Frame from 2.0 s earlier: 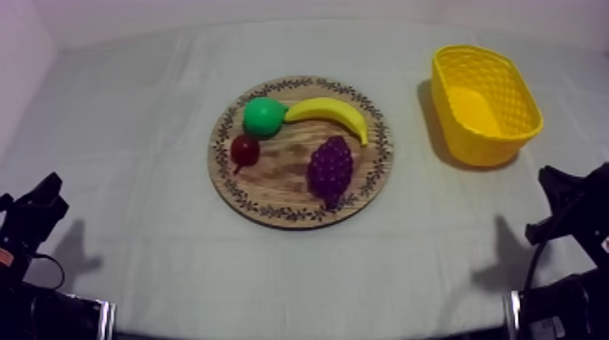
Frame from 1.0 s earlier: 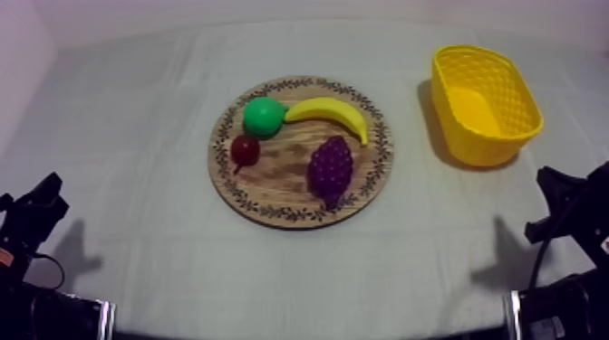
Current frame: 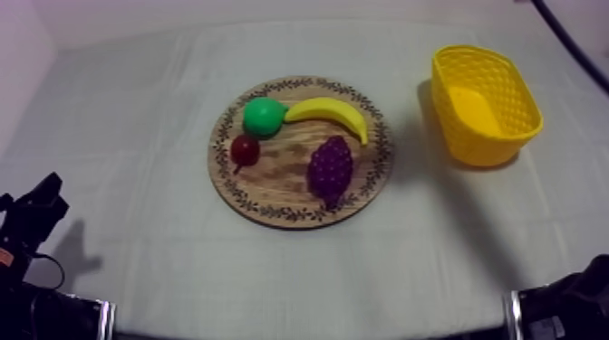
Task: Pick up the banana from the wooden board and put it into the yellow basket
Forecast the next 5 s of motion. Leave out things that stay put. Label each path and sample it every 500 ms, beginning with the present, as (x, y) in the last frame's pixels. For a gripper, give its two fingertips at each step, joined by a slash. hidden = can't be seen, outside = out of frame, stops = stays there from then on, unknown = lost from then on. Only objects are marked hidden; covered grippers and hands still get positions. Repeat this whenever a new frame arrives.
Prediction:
robot's right gripper: outside outside (301, 74)/(303, 63) (323, 75)/(327, 58) (327, 79)/(331, 59) (324, 94)/(336, 46) (323, 107)/(336, 52) (326, 122)/(338, 71) (325, 131)/(338, 82) (326, 125)/(332, 98) (328, 125)/(333, 107)

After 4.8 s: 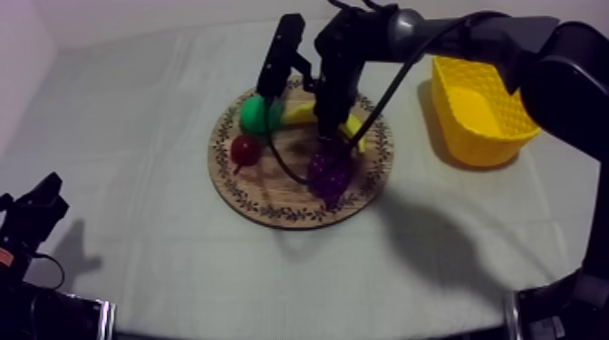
yellow banana: (327, 119) hidden hidden hidden hidden (509, 44) (500, 72) (497, 87) (494, 101) (492, 111) (492, 111)
robot's right gripper: (328, 126)/(332, 107) (330, 113)/(335, 98) (338, 40)/(347, 23) outside outside (506, 45)/(520, 42) (494, 83)/(509, 79) (488, 98)/(507, 93) (491, 97)/(500, 94) (515, 91)/(516, 91) (524, 178)/(526, 177)

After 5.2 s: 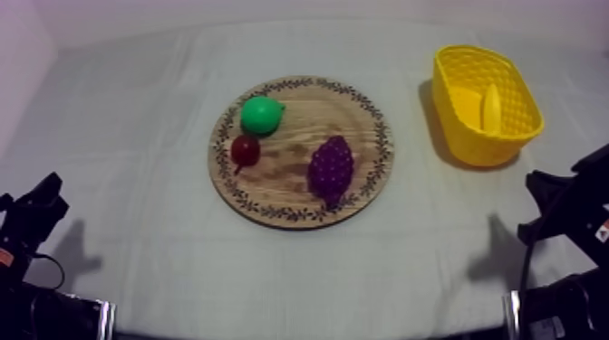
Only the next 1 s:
robot's right gripper: (529, 179)/(531, 178) (545, 174)/(547, 174) (549, 171)/(550, 171)

